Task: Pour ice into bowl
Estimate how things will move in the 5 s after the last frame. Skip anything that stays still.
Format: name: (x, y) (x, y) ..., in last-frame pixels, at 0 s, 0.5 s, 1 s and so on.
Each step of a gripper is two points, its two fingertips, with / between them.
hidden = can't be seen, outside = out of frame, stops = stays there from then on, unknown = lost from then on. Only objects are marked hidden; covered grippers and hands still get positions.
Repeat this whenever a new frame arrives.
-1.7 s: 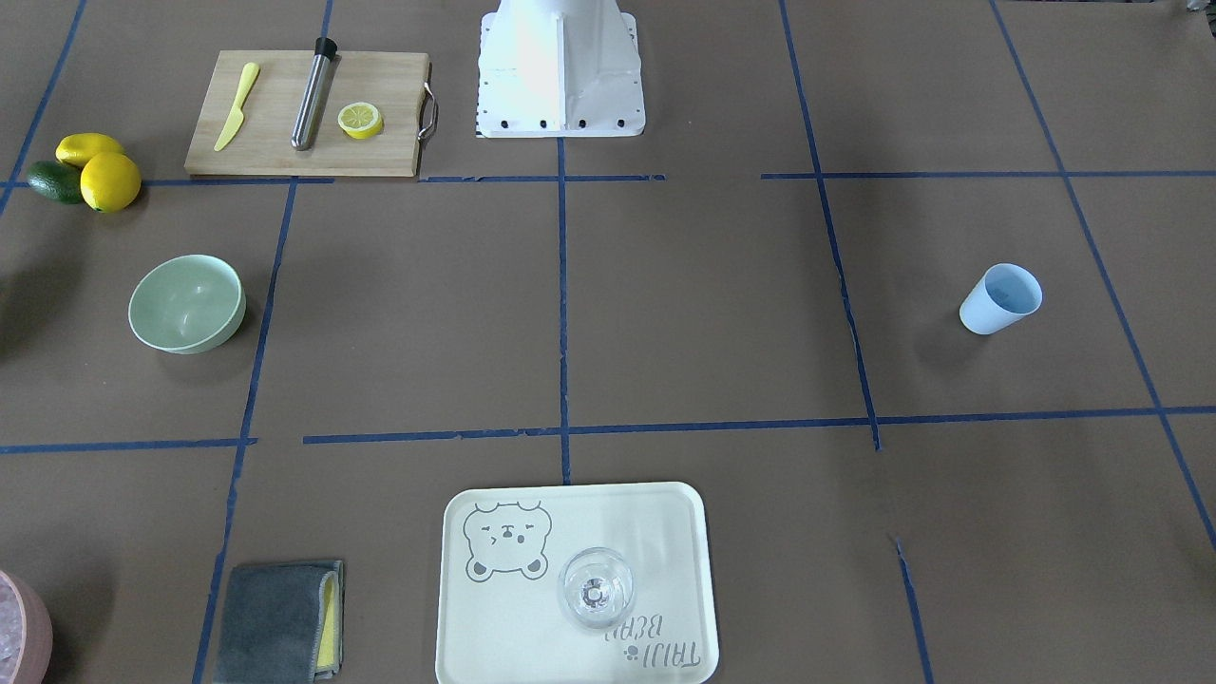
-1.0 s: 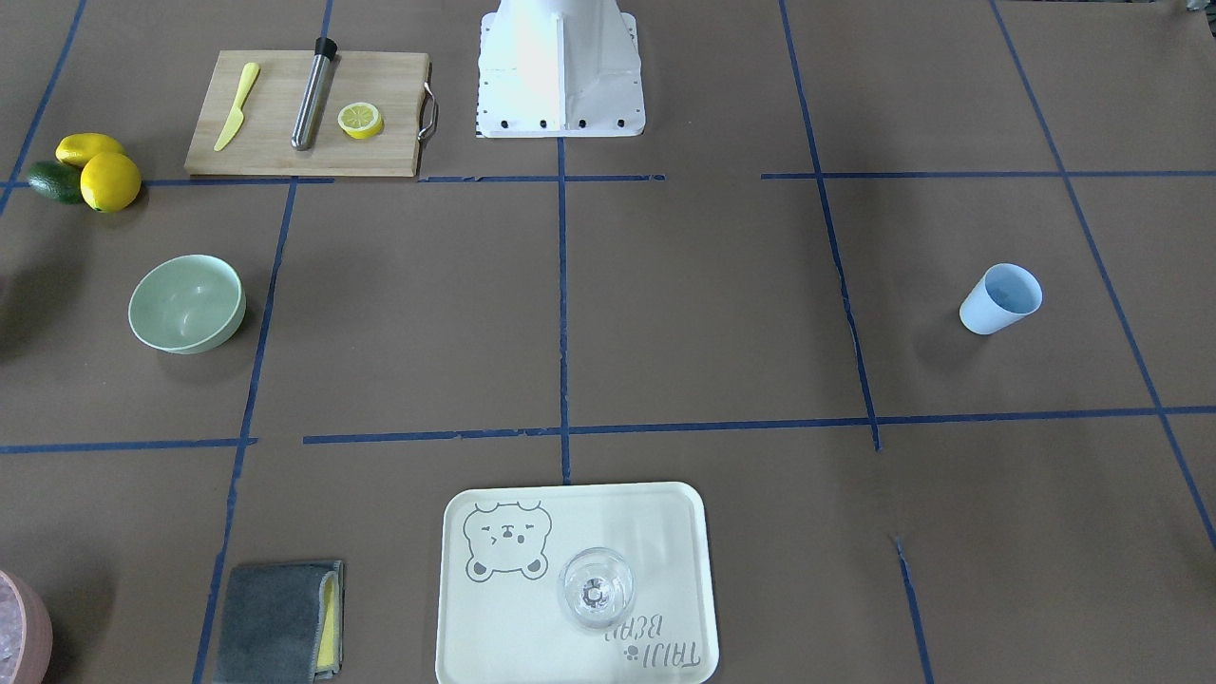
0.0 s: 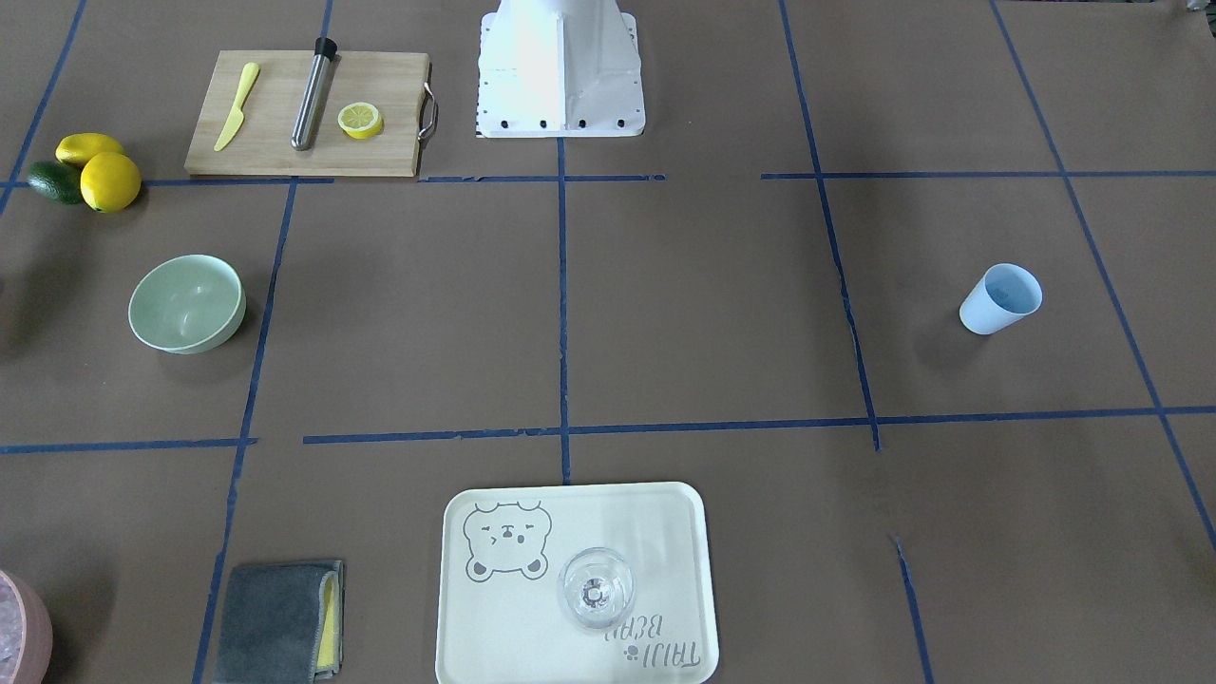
pale green bowl: (186, 304) (186, 304) (186, 304) (186, 304) (193, 298) (207, 287) (231, 283) (485, 285) (667, 288) (716, 289) (716, 290)
robot's right gripper: outside outside (85, 252)/(14, 288) (158, 294)/(92, 322) (173, 304)/(131, 322) (175, 311)/(173, 313) (305, 306)/(302, 307) (493, 293)/(491, 294) (638, 300)/(635, 300) (671, 298)/(667, 299) (692, 316)/(641, 321)

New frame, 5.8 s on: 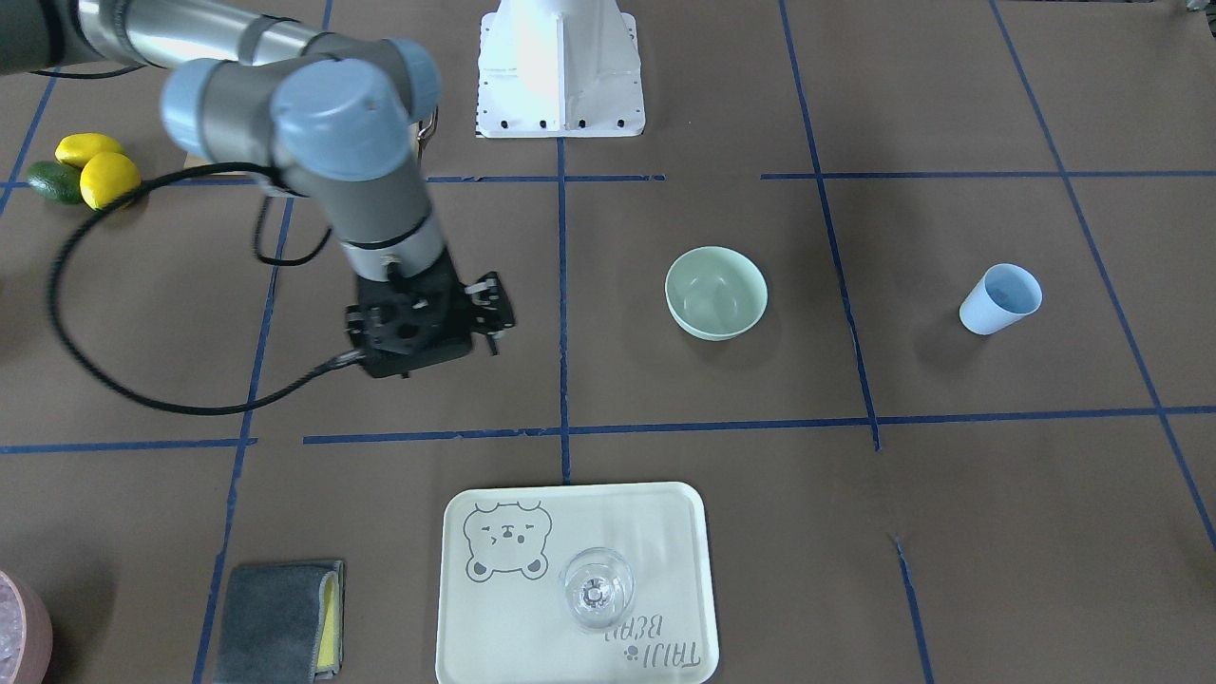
robot's left gripper: outside outside outside outside/(1188, 215) (1196, 241)/(1115, 224) (1100, 252)/(1029, 244) (1070, 255)/(1005, 254) (1041, 273)/(979, 273) (1021, 294)/(959, 294) (1034, 306)/(973, 308) (1038, 313)/(976, 316)
robot's right gripper: (381, 352)/(297, 380) (26, 343)/outside outside outside outside stops

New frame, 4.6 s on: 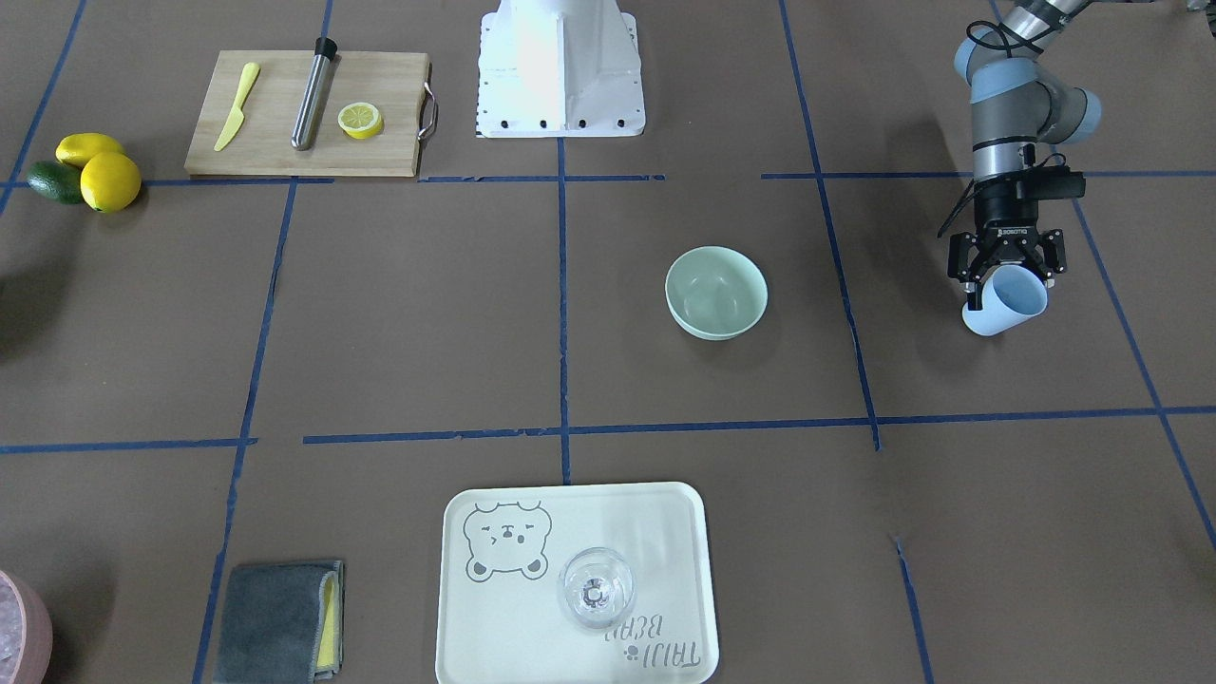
light blue cup: (1003, 300) (1004, 301) (995, 299) (954, 285) (913, 271) (872, 275) (848, 283) (829, 291) (810, 295) (790, 296) (773, 296)
robot's left gripper: (1040, 308)/(978, 311) (1034, 316)/(972, 319) (1020, 325)/(975, 327) (991, 312)/(942, 310) (936, 293)/(880, 285) (897, 306)/(846, 301) (862, 321)/(817, 317) (848, 319)/(817, 321) (797, 325)/(779, 328) (779, 320)/(774, 326) (771, 317)/(777, 325)

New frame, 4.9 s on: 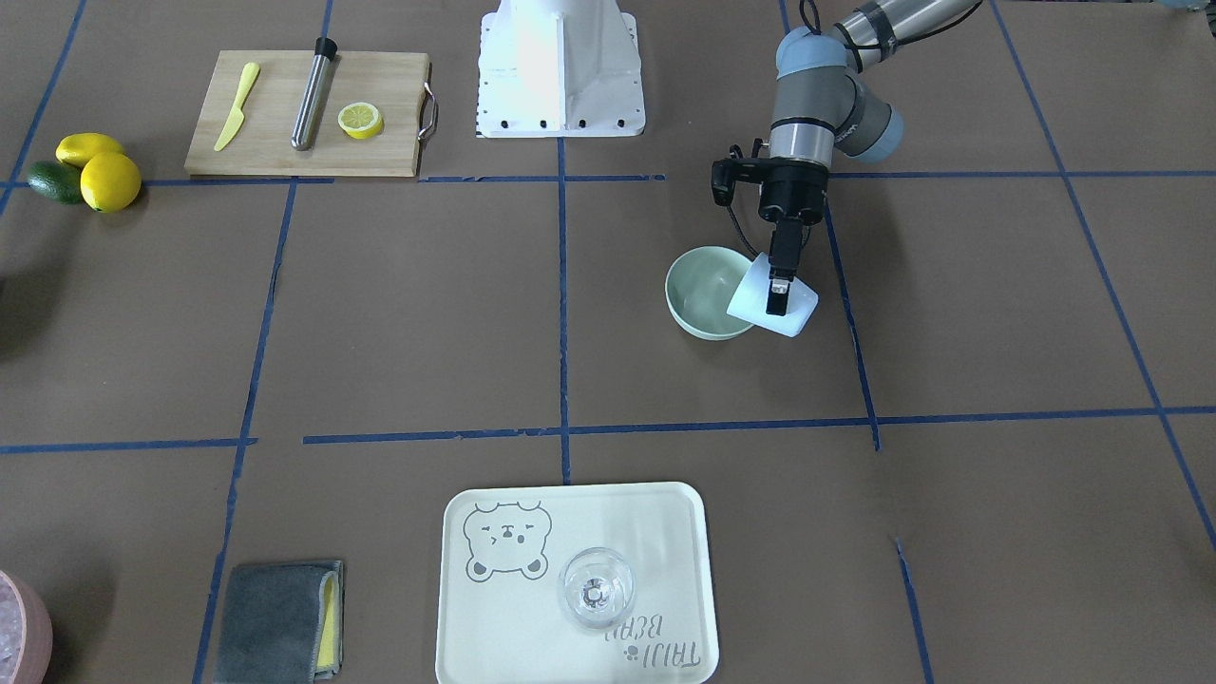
light blue cup: (773, 296) (772, 293) (775, 292) (778, 291) (782, 291) (784, 289) (774, 277) (757, 264) (757, 254) (840, 263) (923, 273)
robot's left gripper: (772, 318)/(777, 325) (768, 315)/(778, 324) (768, 314)/(779, 323) (768, 314)/(782, 323) (775, 309)/(797, 320) (777, 308)/(800, 320) (771, 289)/(783, 306) (756, 288)/(729, 289) (767, 288)/(724, 276) (803, 291)/(751, 272) (919, 300)/(869, 289)

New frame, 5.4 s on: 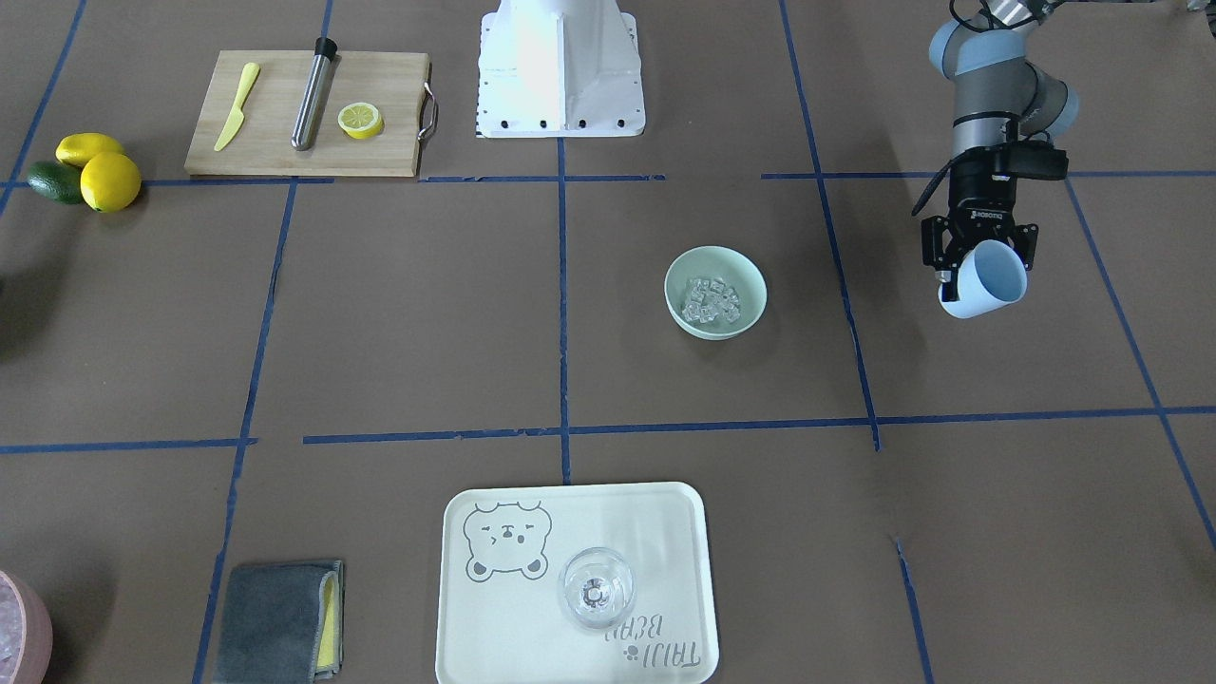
light blue cup: (984, 279) (1003, 287) (1022, 294) (1022, 295) (1014, 294) (1007, 292) (1003, 292) stops
robot's left gripper: (995, 306)/(948, 303) (1043, 314)/(997, 316) (1048, 317)/(1001, 321) (1045, 318)/(999, 322) (1030, 316)/(984, 319) (1025, 314)/(977, 317) (1032, 304)/(968, 307) (1043, 289)/(974, 286) (1085, 298)/(1007, 291) (1212, 314)/(1117, 303) outside

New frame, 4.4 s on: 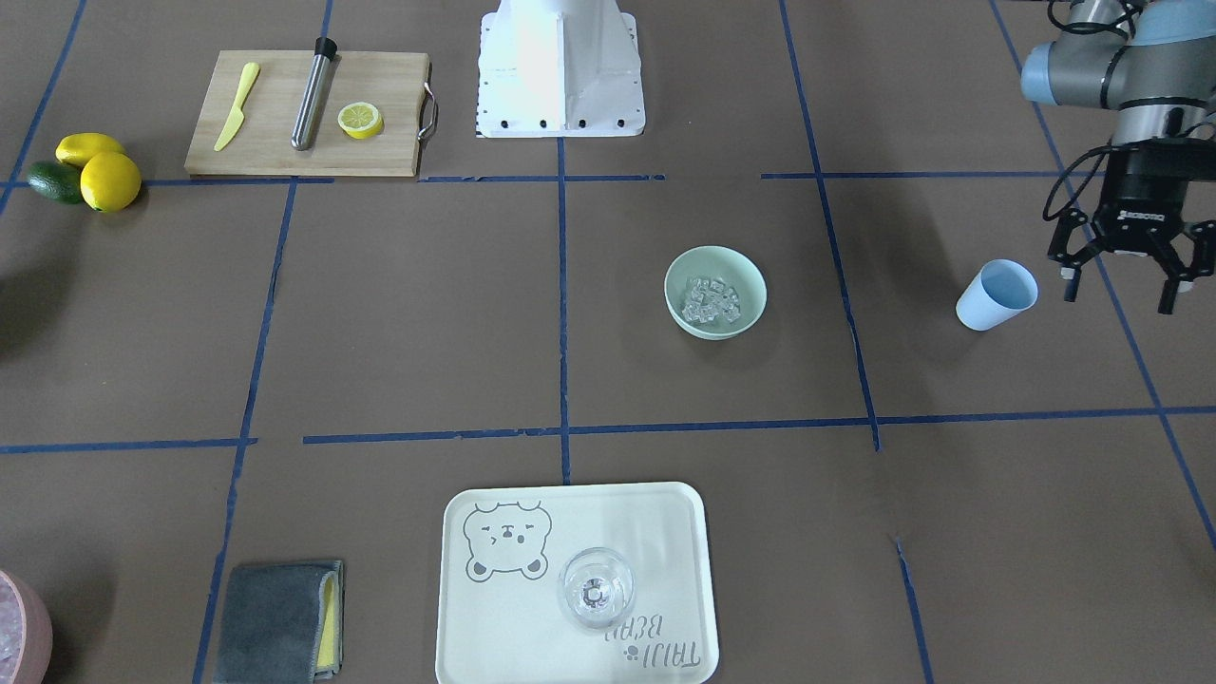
robot's left gripper: (1163, 313)/(1074, 303) outside outside outside outside outside outside outside outside outside outside
robot's right gripper: outside outside outside (136, 271)/(55, 320) (403, 264)/(327, 301) (587, 271)/(512, 289) (678, 306)/(613, 315) (683, 304)/(628, 311) (685, 304)/(648, 311) (679, 305)/(665, 308) (680, 302)/(677, 303)

